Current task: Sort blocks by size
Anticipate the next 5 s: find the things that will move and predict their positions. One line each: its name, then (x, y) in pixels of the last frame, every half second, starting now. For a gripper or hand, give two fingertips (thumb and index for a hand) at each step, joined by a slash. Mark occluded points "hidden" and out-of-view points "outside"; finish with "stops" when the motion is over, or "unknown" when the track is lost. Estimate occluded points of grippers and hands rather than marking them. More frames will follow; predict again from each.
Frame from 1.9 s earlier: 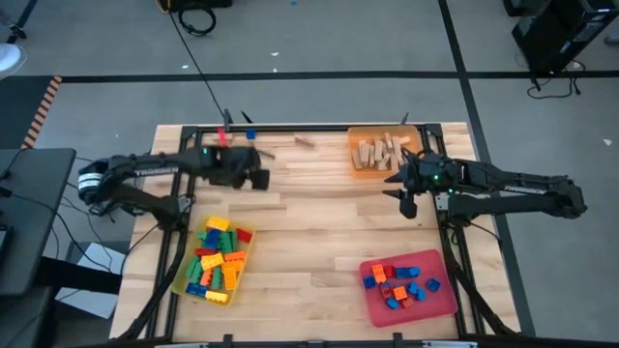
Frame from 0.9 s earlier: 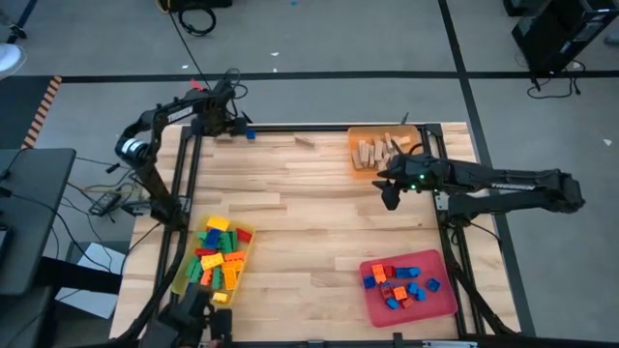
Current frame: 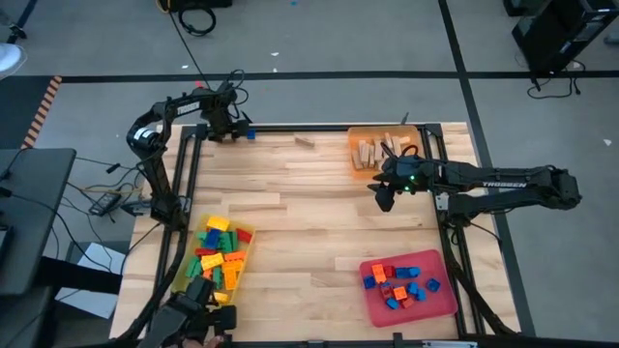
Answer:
wooden block: (224, 139) (227, 141) (228, 141) (239, 159) (245, 161) (245, 161) hidden hidden hidden hidden hidden
robot's left gripper: (224, 143)/(235, 142) (224, 135)/(235, 136) (226, 139)/(237, 138) (244, 159)/(254, 163) (259, 177)/(264, 187) (254, 153)/(259, 163) (250, 155)/(251, 166) (245, 160)/(244, 170) (248, 165)/(249, 170) (274, 166)/(277, 171) (321, 144)/(325, 147)
robot's right gripper: (368, 187)/(372, 179) (367, 187)/(372, 179) (366, 185)/(371, 177) (366, 185)/(371, 178) (366, 186)/(371, 178) (365, 184)/(370, 177) (363, 183)/(368, 176) (360, 184)/(365, 178) (368, 189)/(373, 182) (382, 191)/(385, 184) (382, 192)/(385, 184)

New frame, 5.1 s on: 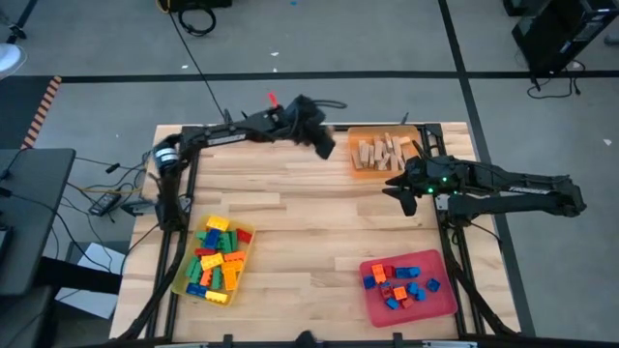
wooden block: hidden hidden hidden hidden (305, 141) hidden hidden hidden hidden hidden (358, 152)
operator's hand: outside outside outside outside outside (278, 311)/(259, 307) (280, 312)/(260, 308) (274, 324)/(260, 324) outside outside outside
robot's left gripper: (326, 139)/(330, 142) (359, 137)/(362, 141) (359, 156)/(364, 161) (358, 143)/(364, 149) (314, 121)/(320, 129) (309, 133)/(308, 143) (308, 139)/(306, 147) (310, 138)/(310, 141) (355, 127)/(356, 130) (368, 139)/(369, 141) (364, 137)/(370, 141)

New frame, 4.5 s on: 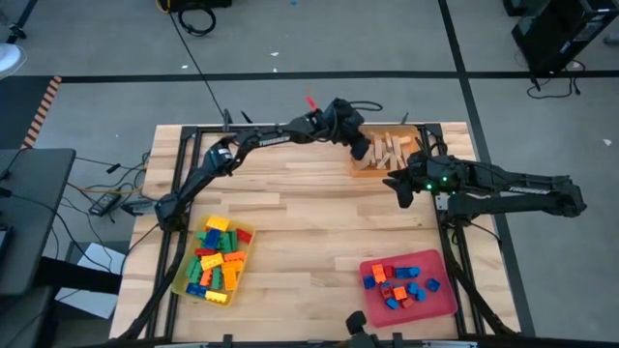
operator's hand: outside outside outside (267, 321)/(244, 325) outside outside (252, 341)/(232, 338) (258, 337)/(234, 334) stops
robot's left gripper: (368, 139)/(369, 141) (364, 137)/(370, 141) (347, 110)/(354, 112) (273, 106)/(281, 110) (252, 113)/(260, 118) (245, 130)/(254, 131) (244, 128)/(258, 129) (243, 135)/(260, 135) stops

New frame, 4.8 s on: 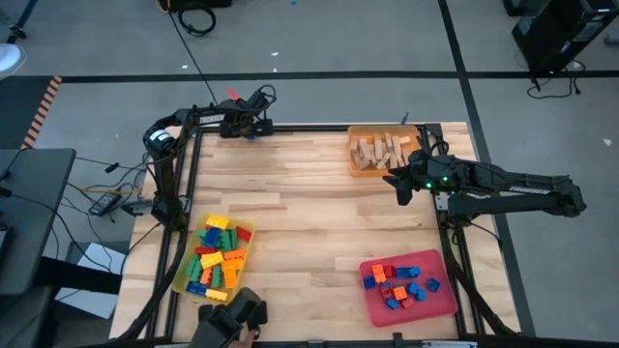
small blue block: (251, 133) hidden hidden hidden (339, 167) (342, 168) (347, 170) (349, 171) (350, 170) (350, 170) (365, 174)
robot's left gripper: (243, 134)/(256, 133) (250, 138)/(259, 137) (260, 145)/(269, 145) (294, 156)/(303, 158) (337, 167)/(342, 167) (345, 173)/(349, 173) (348, 172)/(352, 172) (354, 174)/(357, 174) (354, 174)/(356, 175) (353, 172)/(357, 173) (352, 167)/(356, 170)
robot's right gripper: (382, 178)/(388, 172) (382, 178)/(388, 172) (382, 178)/(387, 172) (381, 178)/(386, 172) (369, 185)/(370, 171) (348, 193)/(352, 169) (342, 185)/(347, 163) (342, 179)/(348, 159) (343, 176)/(346, 164) (343, 177)/(346, 164) (353, 170)/(357, 158)

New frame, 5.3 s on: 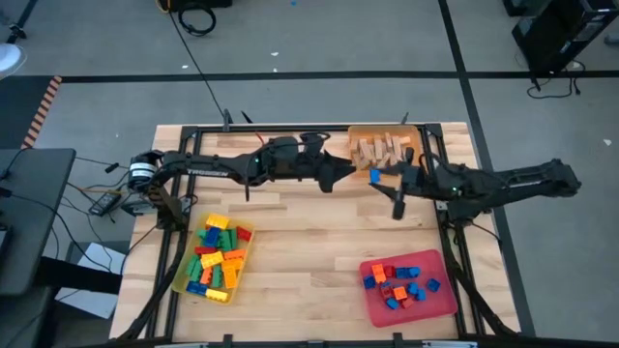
small blue block: (374, 176) (387, 217) hidden hidden hidden (399, 281) stops
robot's left gripper: (351, 162)/(355, 167) (347, 165)/(351, 175) (334, 189)/(339, 199) (322, 194)/(326, 205) (292, 189)/(296, 200) (253, 181)/(258, 192) (245, 197)/(244, 210) (242, 203)/(240, 217) stops
robot's right gripper: (366, 181)/(369, 169) (385, 224)/(385, 212) (402, 271)/(407, 262) (400, 290)/(408, 282) (397, 289)/(406, 281) (400, 267)/(406, 257) (393, 260)/(400, 250) (384, 248)/(390, 238) (377, 242)/(382, 231) (362, 221)/(365, 207) (358, 211)/(358, 197)

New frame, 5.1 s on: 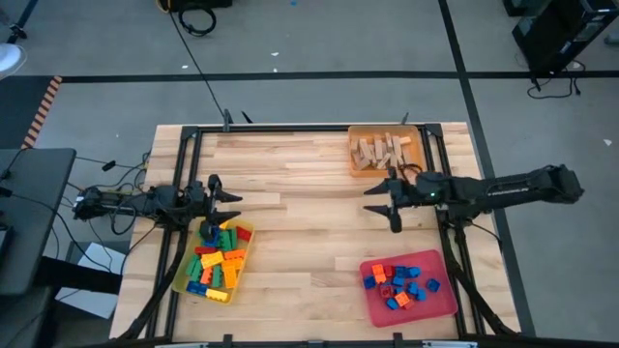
robot's right gripper: (362, 209)/(362, 195) (377, 205)/(377, 192) (388, 200)/(386, 186) stops

